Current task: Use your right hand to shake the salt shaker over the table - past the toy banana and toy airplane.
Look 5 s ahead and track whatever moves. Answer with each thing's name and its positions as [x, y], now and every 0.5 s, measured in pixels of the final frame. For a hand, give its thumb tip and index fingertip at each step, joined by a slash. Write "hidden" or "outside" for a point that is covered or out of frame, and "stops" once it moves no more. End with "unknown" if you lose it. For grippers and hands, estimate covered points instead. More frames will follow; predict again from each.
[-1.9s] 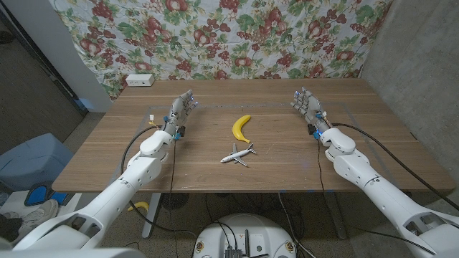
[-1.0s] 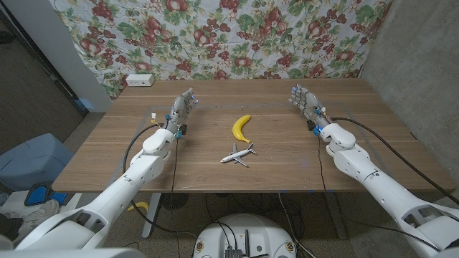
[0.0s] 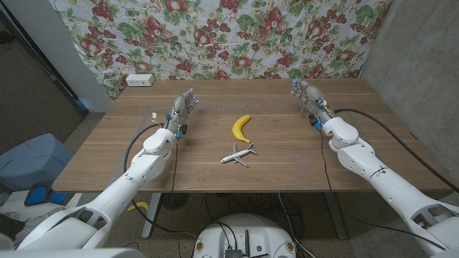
right robot hand: [290, 92]/[296, 78] [294, 91]/[297, 78] [297, 90]/[299, 77] [301, 90]/[302, 77] [305, 90]/[304, 79] [311, 92]/[308, 80] [315, 95]/[311, 83] [316, 96]/[311, 86] [316, 97]/[311, 90] [312, 99]/[310, 93] [309, 101]/[309, 96]

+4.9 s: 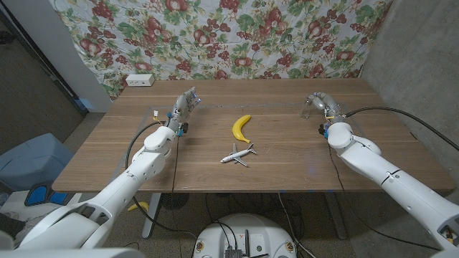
right robot hand: [309, 100]/[309, 95] [306, 102]/[310, 97] [306, 102]/[309, 100] [305, 104]/[308, 101] [305, 106]/[307, 102] [304, 108]/[307, 103] [303, 110]/[306, 103] [302, 111]/[306, 104] stops

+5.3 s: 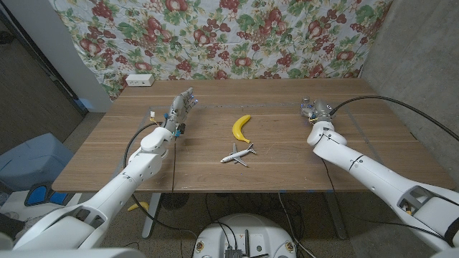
clear glass salt shaker: [305, 108] [306, 106] [306, 103] [307, 100] [307, 97] [306, 94] [305, 92] [305, 91] [308, 90] [313, 89] [315, 88]
right robot hand: [302, 111]/[303, 105] [303, 110]/[303, 104] [305, 108]/[303, 101] [305, 105]/[304, 98] [305, 103]/[304, 95] [305, 100]/[303, 92] [305, 99]/[303, 90] [305, 99]/[304, 89] [307, 99]/[306, 88] [311, 98]/[310, 87] [311, 98]/[310, 87]

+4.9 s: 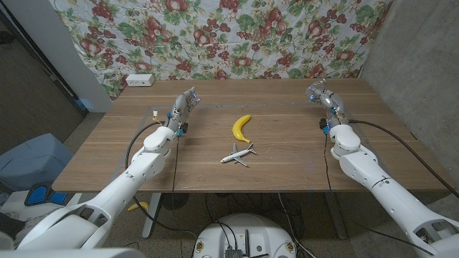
clear glass salt shaker: [316, 88] [311, 88] [298, 93] [297, 96] [298, 94] [305, 89] [314, 84] [318, 83] [311, 86] [299, 92] [297, 95]
right robot hand: [312, 98]/[311, 87] [308, 97]/[307, 87] [300, 101]/[298, 92] [298, 104]/[296, 96] [299, 102]/[296, 94] [305, 97]/[304, 88] [312, 93]/[314, 83] [316, 93]/[318, 82] [310, 95]/[311, 85] [301, 100]/[298, 92] [300, 103]/[297, 95]

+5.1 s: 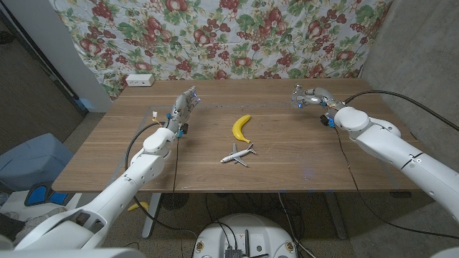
clear glass salt shaker: [297, 96] [301, 91] [312, 84] [316, 82] [307, 86] [299, 90] [293, 95] [295, 92] [302, 88] [313, 81] [318, 79]
right robot hand: [300, 104]/[296, 95] [303, 99]/[301, 89] [310, 93]/[312, 83] [314, 92]/[316, 81] [307, 95]/[308, 85] [300, 98]/[299, 89] [296, 102]/[295, 94] [298, 100]/[297, 92] [303, 96]/[303, 87] [311, 90]/[315, 80] [313, 89]/[318, 78]

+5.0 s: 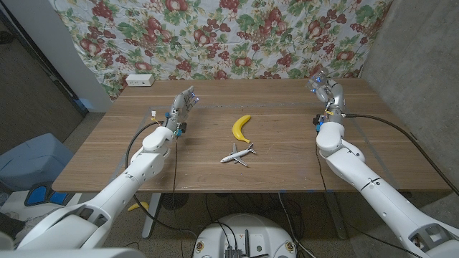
clear glass salt shaker: [318, 79] [306, 84] [295, 90] [292, 94] [296, 91] [307, 83] [317, 79] [316, 79] [305, 83] [295, 88] [293, 90]
right robot hand: [313, 89]/[318, 78] [306, 92]/[307, 83] [297, 98]/[296, 89] [296, 101]/[294, 93] [299, 99]/[297, 90] [307, 92]/[307, 81] [313, 89]/[317, 78] [313, 89]/[316, 78] [305, 92]/[306, 81] [298, 96]/[296, 87] [296, 98]/[294, 90]

